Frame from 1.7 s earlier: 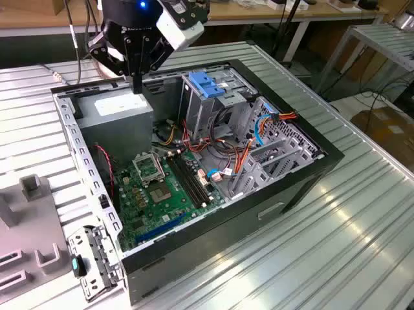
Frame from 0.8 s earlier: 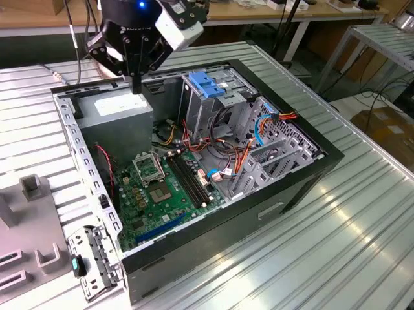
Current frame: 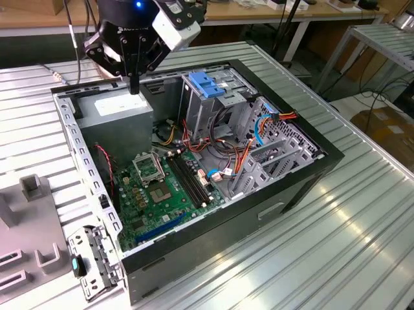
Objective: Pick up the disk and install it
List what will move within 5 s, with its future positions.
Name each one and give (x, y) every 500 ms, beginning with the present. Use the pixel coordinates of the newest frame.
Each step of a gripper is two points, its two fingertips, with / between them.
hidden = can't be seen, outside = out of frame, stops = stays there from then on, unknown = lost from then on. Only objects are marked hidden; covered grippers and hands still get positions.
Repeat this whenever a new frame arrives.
gripper: (135, 94)/(135, 94) (134, 94)/(133, 94) (132, 94)/(132, 94) (131, 95)/(130, 95) (128, 95)/(128, 95) (126, 95)/(126, 95) (125, 96)/(124, 96) (123, 96)/(123, 96) (121, 97)/(121, 97) (119, 97)/(119, 97) (118, 97)/(117, 97)

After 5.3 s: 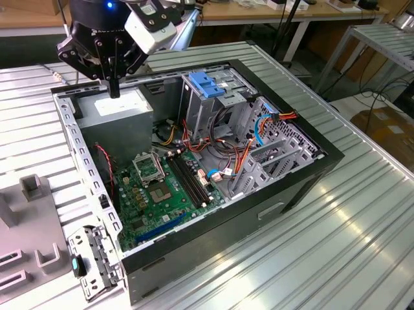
gripper: (116, 98)/(116, 98) (115, 98)/(114, 98) (113, 98)/(113, 98) (112, 98)/(112, 99) (111, 99)/(110, 99) (109, 99)/(109, 99) (108, 99)/(107, 99) (106, 100)/(106, 100) (105, 100)/(105, 100) (103, 100)/(103, 100) (101, 101)/(101, 101)

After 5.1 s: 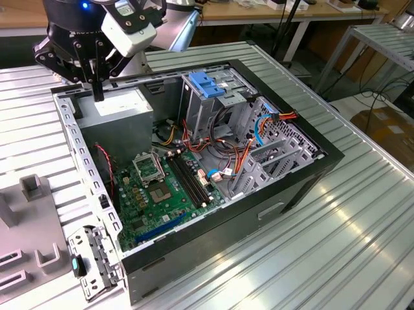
gripper: (101, 101)/(100, 101) (99, 101)/(98, 101) (93, 102)/(93, 102) (90, 103)/(90, 103) (87, 104)/(86, 104) (83, 105)/(83, 105) (80, 105)/(79, 105) (76, 106)/(75, 106) (74, 107)/(73, 107) (71, 107)/(71, 107) (68, 108)/(67, 108)

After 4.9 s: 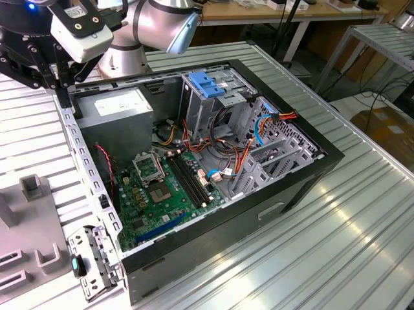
gripper: (68, 108)/(68, 108) (66, 108)/(65, 108) (63, 109)/(63, 109) (61, 109)/(60, 109) (59, 110)/(58, 110) (56, 110)/(56, 110) (54, 111)/(53, 111) (51, 111)/(50, 111) (48, 112)/(48, 112) (45, 113)/(44, 113) (41, 114)/(40, 114)

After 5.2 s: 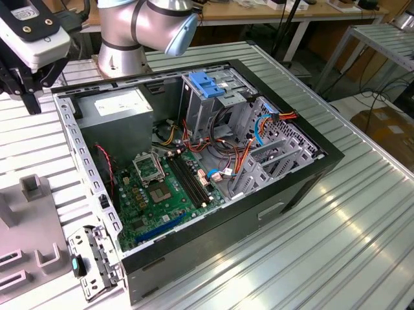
gripper: (39, 114)/(38, 114) (32, 115)/(31, 116) (25, 117)/(24, 117) (19, 118)/(18, 118) (11, 120)/(10, 120) (5, 121)/(4, 121) outside outside outside outside outside

